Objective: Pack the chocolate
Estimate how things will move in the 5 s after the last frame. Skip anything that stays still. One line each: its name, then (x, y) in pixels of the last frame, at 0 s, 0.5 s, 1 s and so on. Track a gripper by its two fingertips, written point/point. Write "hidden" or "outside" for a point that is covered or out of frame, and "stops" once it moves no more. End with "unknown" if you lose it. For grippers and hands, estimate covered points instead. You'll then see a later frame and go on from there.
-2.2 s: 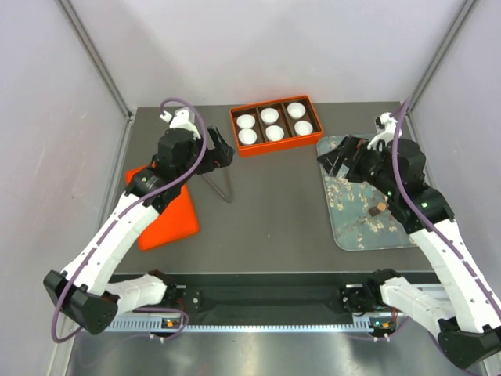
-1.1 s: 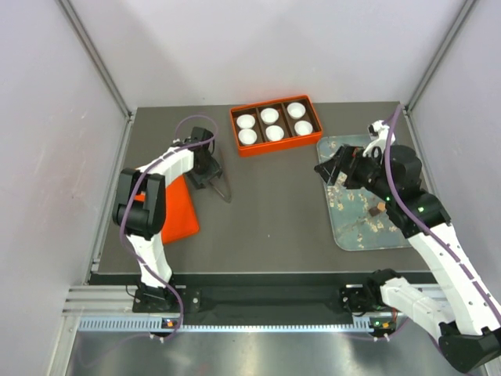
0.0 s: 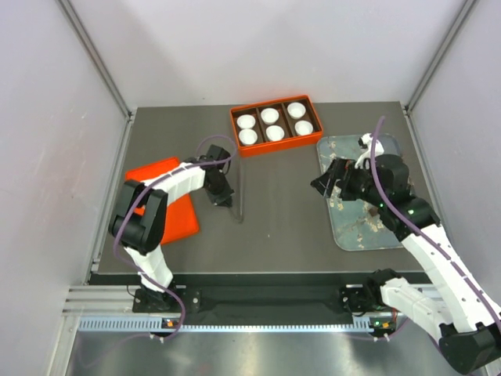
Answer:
metal tongs: (230, 190) (258, 204) (265, 211) (265, 211) (265, 211) (265, 211) (266, 211) (267, 212) (265, 216) stops
robot's left gripper: (230, 205)/(230, 205) (251, 224)/(251, 224) (250, 225)/(271, 216) (212, 178)/(232, 166) (189, 191)/(212, 183) (181, 194)/(206, 190) stops
robot's right gripper: (313, 182)/(337, 182) (313, 193)/(336, 193) (316, 195)/(340, 198) (290, 207)/(315, 210) (256, 207)/(282, 208) (253, 213)/(279, 213) (254, 213)/(279, 211) (262, 215)/(283, 208) (261, 219)/(282, 209) (259, 218)/(283, 213) (259, 220)/(283, 213)

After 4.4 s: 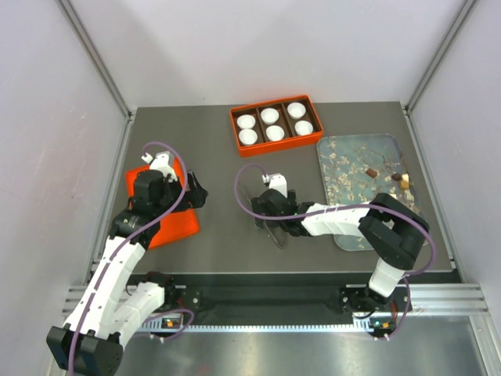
metal tongs: (265, 216) (265, 216) (265, 216) (271, 215) (268, 196) (311, 172) (363, 165) (367, 167) (367, 170) (367, 173) (367, 174)
robot's right gripper: (258, 218)/(282, 212) (259, 219)/(283, 213) (259, 218)/(282, 211) (265, 218)/(281, 211) (263, 200)/(279, 193) (305, 172)/(320, 171) (355, 169)/(369, 173) (358, 176)/(371, 182) (360, 179)/(373, 184) stops

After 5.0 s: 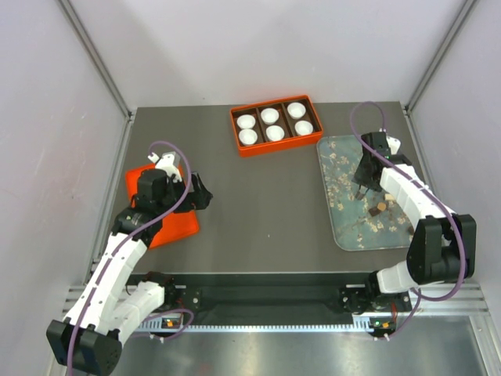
metal tongs: (367, 174) (364, 171) (340, 141) (307, 122) (300, 121) (298, 123) (298, 121) (305, 115) (334, 143) (385, 173) (394, 179)
robot's right gripper: (362, 183)/(372, 187) (359, 182)/(367, 185) (337, 142)/(345, 144) (302, 124)/(310, 124) (296, 122)/(304, 122) (295, 128)/(303, 128) (293, 120)/(304, 120) (296, 118)/(307, 118) (330, 136)/(342, 137) (379, 181)/(390, 185) (389, 185)/(399, 190)

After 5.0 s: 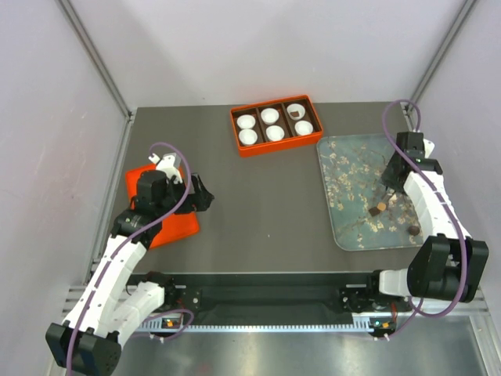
metal tongs: (395, 179) (398, 184) (398, 186) (398, 187) (389, 185) (341, 155) (314, 132) (310, 132) (308, 131) (311, 130) (326, 136)
robot's right gripper: (389, 185)/(399, 190) (393, 192)/(404, 197) (393, 194)/(404, 199) (394, 194)/(402, 199) (382, 190)/(390, 194) (336, 157)/(343, 158) (309, 134)/(316, 134) (307, 136)/(314, 136) (305, 138)/(313, 137) (305, 136)/(314, 136) (320, 129)/(330, 129)

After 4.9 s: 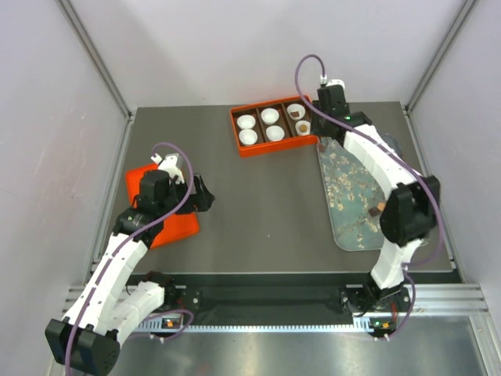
metal tongs: (320, 128) (355, 172) (371, 202) (373, 212) (374, 219) (371, 218) (366, 204) (339, 163) (283, 138) (281, 141) (279, 142)
robot's right gripper: (315, 129)/(324, 129) (350, 173)/(360, 175) (363, 206)/(374, 209) (365, 218)/(377, 223) (366, 226)/(378, 232) (363, 223)/(373, 228) (362, 210)/(369, 213) (330, 159)/(337, 161) (278, 144)/(284, 143) stops

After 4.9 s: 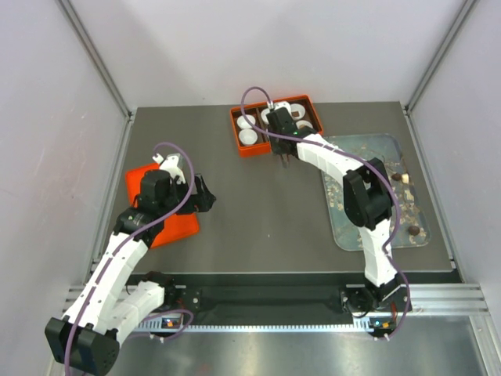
metal tongs: (279, 143) (278, 141) (310, 150) (366, 179) (388, 192) (392, 196) (388, 199) (384, 201) (380, 202) stops
robot's right gripper: (277, 148)/(285, 147) (276, 146)/(285, 144) (300, 140)/(311, 139) (367, 183)/(378, 187) (385, 199)/(395, 205) (383, 204)/(393, 212) (381, 204)/(391, 211) (377, 204)/(387, 212) (371, 205)/(378, 210) (369, 207)/(379, 212) (368, 200)/(374, 203)

